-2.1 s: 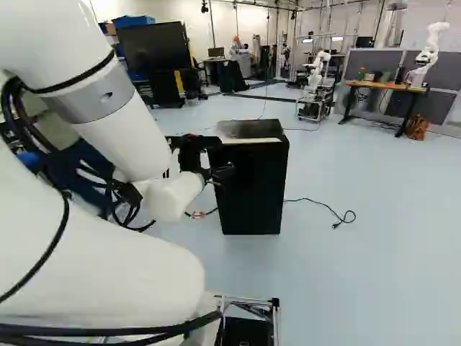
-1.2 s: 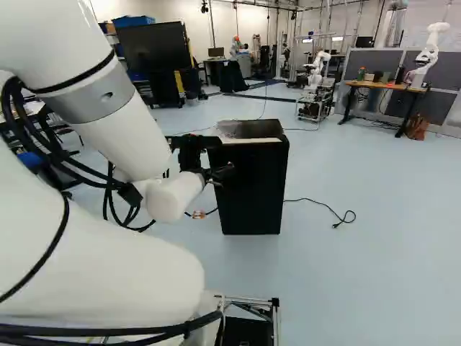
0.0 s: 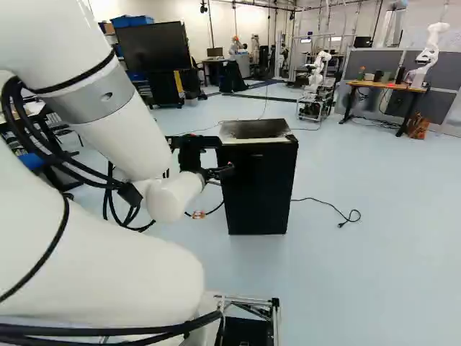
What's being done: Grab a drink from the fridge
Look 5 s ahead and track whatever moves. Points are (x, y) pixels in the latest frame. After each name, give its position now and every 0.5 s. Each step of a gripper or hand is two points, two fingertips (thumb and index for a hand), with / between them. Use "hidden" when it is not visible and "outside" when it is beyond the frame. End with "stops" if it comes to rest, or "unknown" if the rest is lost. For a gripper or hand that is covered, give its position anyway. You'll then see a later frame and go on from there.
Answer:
black mini fridge door: (258, 187) (262, 187) (267, 187) (270, 187) stops
flat red box: hidden hidden hidden hidden hidden hidden hidden hidden (273, 84) (321, 104) (391, 118)
passer-by's hand: outside outside outside outside outside outside outside outside (276, 84)/(274, 89) (324, 101)/(320, 106) (396, 113)/(390, 118)

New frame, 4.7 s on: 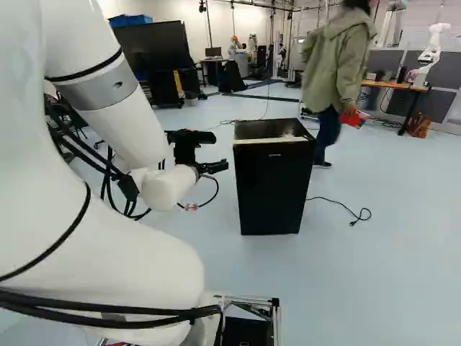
flat red box: (354, 118) (416, 118) hidden hidden hidden hidden hidden hidden hidden hidden hidden
black gripper with orange fingertips: (226, 161)/(190, 154) (225, 159)/(190, 150) (226, 160)/(195, 150) (226, 161)/(199, 151) (228, 162)/(205, 151) (231, 163)/(210, 151) (234, 162)/(216, 149) (238, 160)/(220, 147) (241, 159)/(223, 146) stops
passer-by's hand: (356, 112)/(351, 118) (422, 113)/(416, 118) outside outside outside outside outside outside outside outside outside

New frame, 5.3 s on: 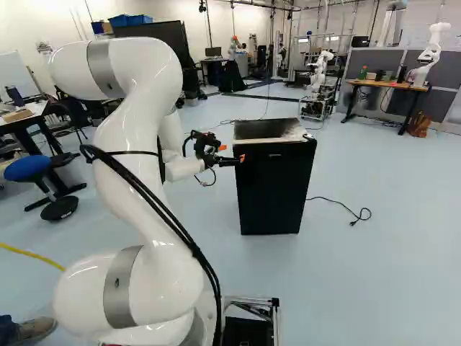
black mini fridge door: (274, 187) (274, 187) (274, 188) (274, 190) (276, 194) (279, 198) (281, 203) (282, 204) (285, 207) (292, 211) (295, 213)
black gripper with orange fingertips: (244, 157)/(226, 147) (247, 156)/(230, 146) (250, 157)/(233, 146) (252, 159)/(235, 147) (255, 165)/(237, 152) (257, 171)/(239, 159) (260, 178)/(241, 165) (269, 187)/(248, 172) (279, 198)/(258, 179) (290, 209)/(269, 186) (296, 214)/(276, 189)

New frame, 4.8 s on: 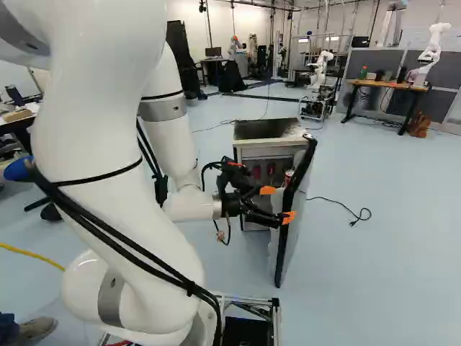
black mini fridge door: (295, 213) (297, 214) (297, 214) (298, 215) (305, 216) (315, 217) (325, 217) (333, 216) stops
black gripper with orange fingertips: (295, 215)/(275, 190) (296, 212)/(277, 187) (304, 211)/(286, 186) (316, 213)/(299, 185) (331, 213)/(316, 185) (347, 215)/(333, 185) (362, 216)/(349, 185) (374, 218)/(361, 186) (374, 221)/(360, 187) (355, 207)/(335, 180) (335, 193)/(310, 173)

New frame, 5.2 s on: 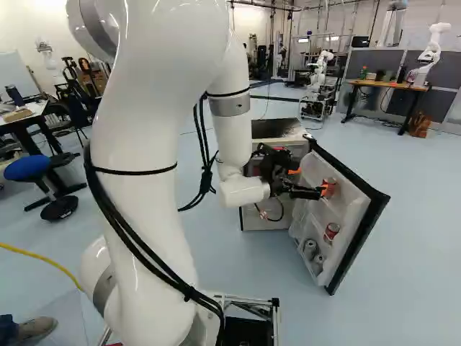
black gripper with orange fingertips: (327, 188)/(301, 170) (311, 179)/(283, 166) (296, 175)/(266, 168) (282, 174)/(252, 169) (276, 178)/(245, 173) (276, 182)/(245, 178) (276, 187)/(246, 182) (276, 186)/(248, 182) (279, 182)/(252, 178) (282, 179)/(255, 175) (283, 176)/(257, 172)

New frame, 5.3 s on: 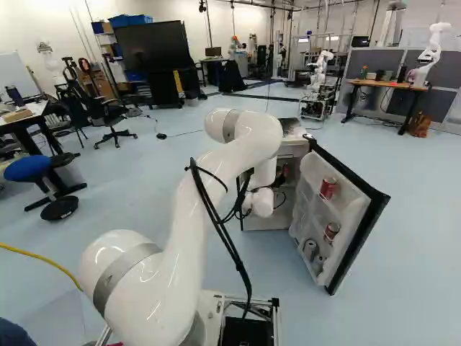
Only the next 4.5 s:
black gripper with orange fingertips: (285, 174)/(259, 171) (282, 173)/(258, 170) (279, 173)/(256, 170) (278, 173)/(255, 170) (277, 172)/(255, 169) (276, 171)/(255, 169) (275, 170)/(254, 168) (273, 170)/(253, 167) stops

